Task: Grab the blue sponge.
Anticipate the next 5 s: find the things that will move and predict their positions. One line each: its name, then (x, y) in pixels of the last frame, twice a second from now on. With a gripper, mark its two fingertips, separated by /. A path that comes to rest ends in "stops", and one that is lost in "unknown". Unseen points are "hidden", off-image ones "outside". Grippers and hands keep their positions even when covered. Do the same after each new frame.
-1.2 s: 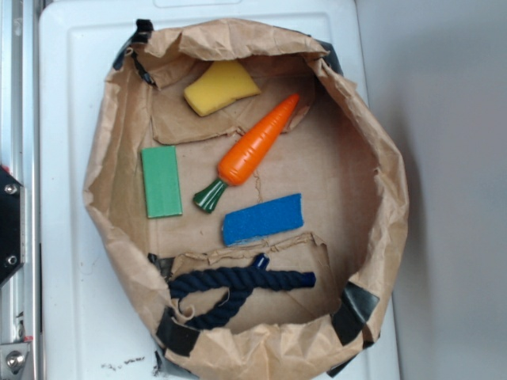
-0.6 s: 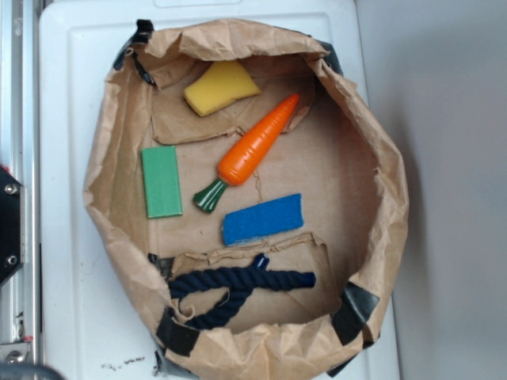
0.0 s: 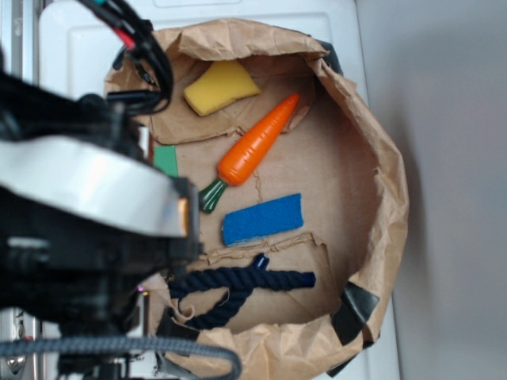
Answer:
black robot gripper: (111, 332)/(119, 202) (111, 332)/(119, 202) (185, 288)/(191, 175) (230, 262)/(234, 165) (227, 248)/(228, 155) (219, 231)/(218, 141) (219, 241)/(224, 149) (232, 246)/(243, 152) (255, 252)/(268, 158) (271, 258)/(282, 170) (272, 263)/(284, 178)

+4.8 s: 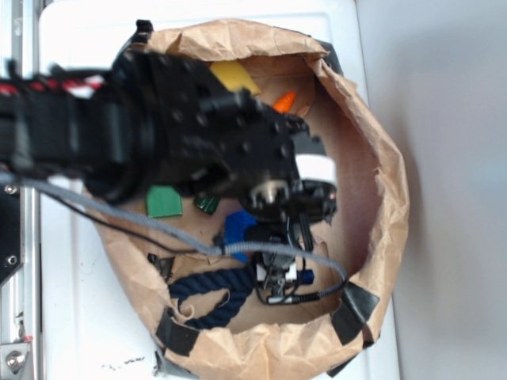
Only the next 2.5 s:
blue sponge: (262, 219) (260, 221) (260, 220) (250, 214) (215, 219) (196, 226)
black robot gripper: (276, 258)/(285, 174) (274, 263)/(286, 181) (295, 240)/(303, 174) (282, 213)/(284, 191) (251, 208)/(253, 188) (228, 200)/(231, 180)

